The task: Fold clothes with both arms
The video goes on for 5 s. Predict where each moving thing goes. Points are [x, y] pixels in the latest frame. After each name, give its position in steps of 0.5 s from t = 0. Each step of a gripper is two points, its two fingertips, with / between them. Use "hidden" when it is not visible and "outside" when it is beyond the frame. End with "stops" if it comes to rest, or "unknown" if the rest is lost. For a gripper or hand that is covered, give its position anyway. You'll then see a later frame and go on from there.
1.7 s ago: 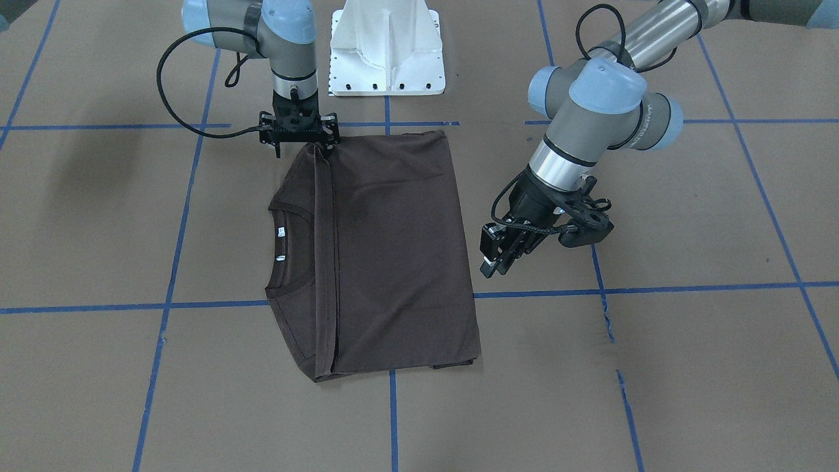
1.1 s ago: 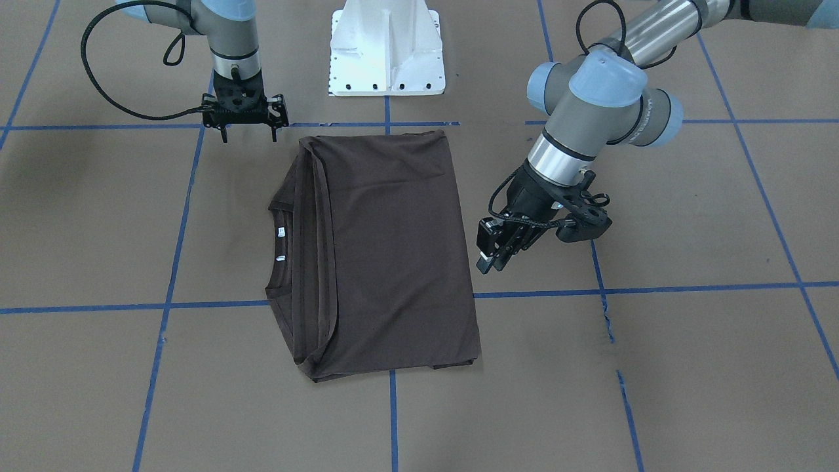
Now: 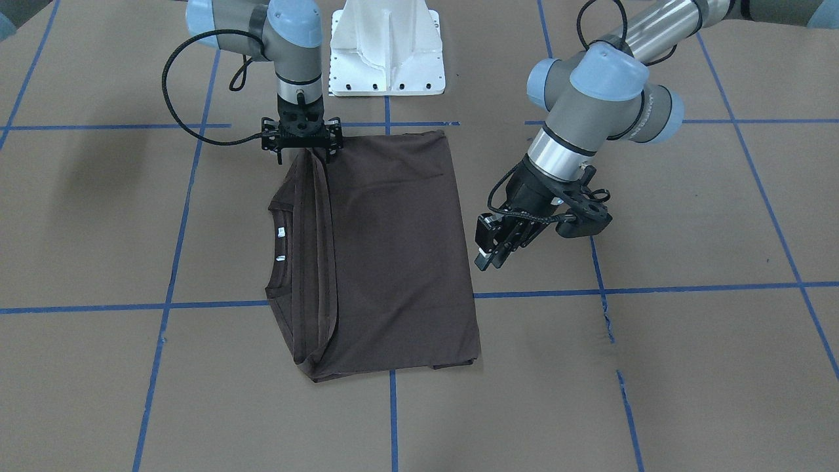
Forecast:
robot's right gripper: [322, 164]/[279, 165] [297, 168]/[253, 169] [277, 165]/[232, 167] [309, 196]/[263, 197] [312, 241]/[264, 241] [288, 246]/[240, 248] [314, 213]/[269, 207] [343, 179]/[312, 165] [338, 173]/[310, 156] [327, 173]/[300, 155] [328, 167]/[301, 150]

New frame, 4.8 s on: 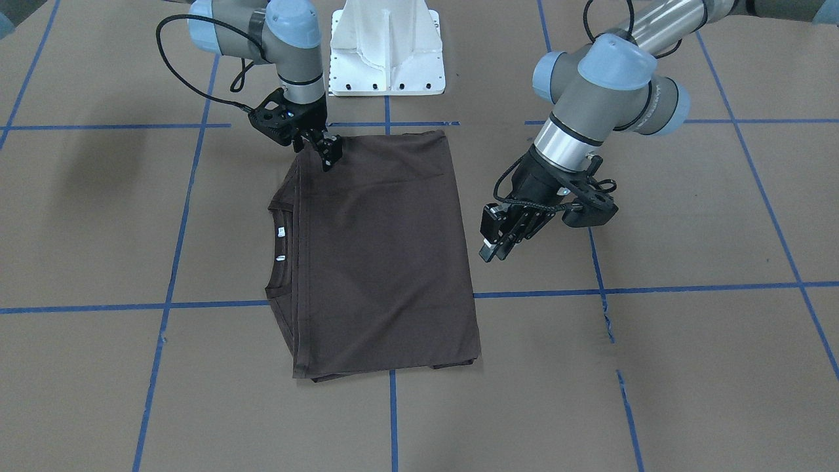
robot's left gripper: [497, 258]/[484, 260] [497, 257]/[484, 259] [496, 257]/[483, 259] [496, 257]/[483, 259] [496, 257]/[483, 258] [496, 257]/[483, 258] [497, 257]/[483, 258] [496, 256]/[483, 257] [496, 256]/[483, 257] [496, 255]/[483, 256] [483, 208]/[470, 209]
robot's right gripper: [326, 170]/[300, 152] [328, 166]/[303, 149] [320, 162]/[303, 152] [312, 154]/[311, 153] [313, 150]/[312, 149] [318, 155]/[304, 146] [322, 154]/[301, 141] [322, 154]/[302, 142] [318, 151]/[308, 146] [315, 149]/[314, 148] [319, 144]/[318, 143]

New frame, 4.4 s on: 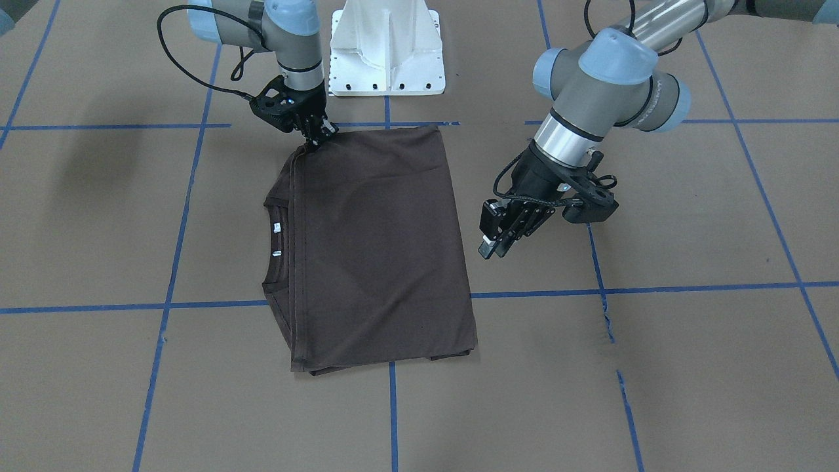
dark brown T-shirt: [374, 249] [374, 249] [374, 248] [374, 248] [374, 248] [374, 248] [373, 246] [371, 232] [369, 217] [368, 223] [368, 244]
robot's left gripper: [497, 256]/[483, 257] [486, 226]/[472, 227] [475, 167]/[461, 169] [463, 138]/[448, 142] [451, 132]/[435, 136] [448, 133]/[434, 137] [438, 134]/[437, 134] [438, 118]/[438, 118] [439, 99]/[439, 99] [440, 108]/[440, 108] [452, 171]/[451, 172]
robot's right gripper: [314, 150]/[313, 149] [318, 145]/[317, 144] [320, 142]/[319, 141] [321, 141]/[320, 140] [320, 140]/[319, 139] [320, 139]/[319, 139] [320, 139]/[319, 139] [321, 134]/[320, 133] [316, 106]/[315, 105] [305, 117]/[304, 117] [303, 180]/[302, 179]

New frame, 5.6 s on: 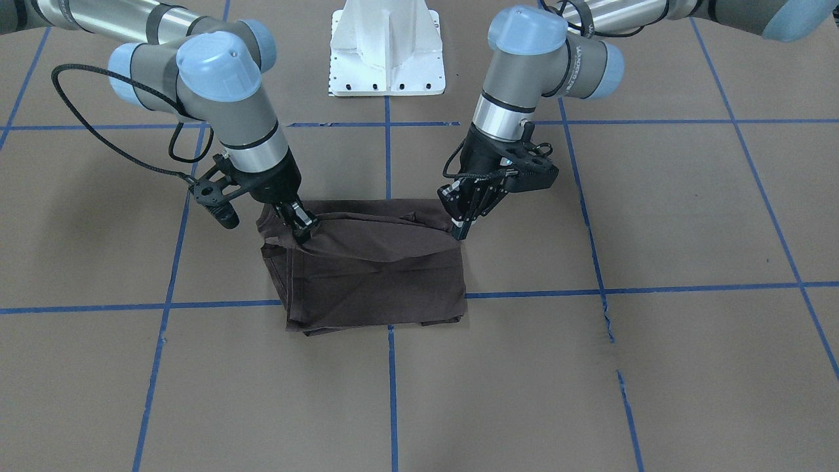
dark brown T-shirt: [368, 264] [378, 276] [388, 288] stops
robot's left gripper: [458, 238]/[457, 238] [487, 334]/[486, 334] [536, 345]/[496, 354] [634, 310]/[583, 305] outside/[820, 251] outside outside outside outside outside outside
robot's right gripper: [303, 239]/[302, 238] [305, 336]/[291, 326] [272, 379]/[230, 354] [162, 365]/[118, 347] outside outside outside outside outside outside outside

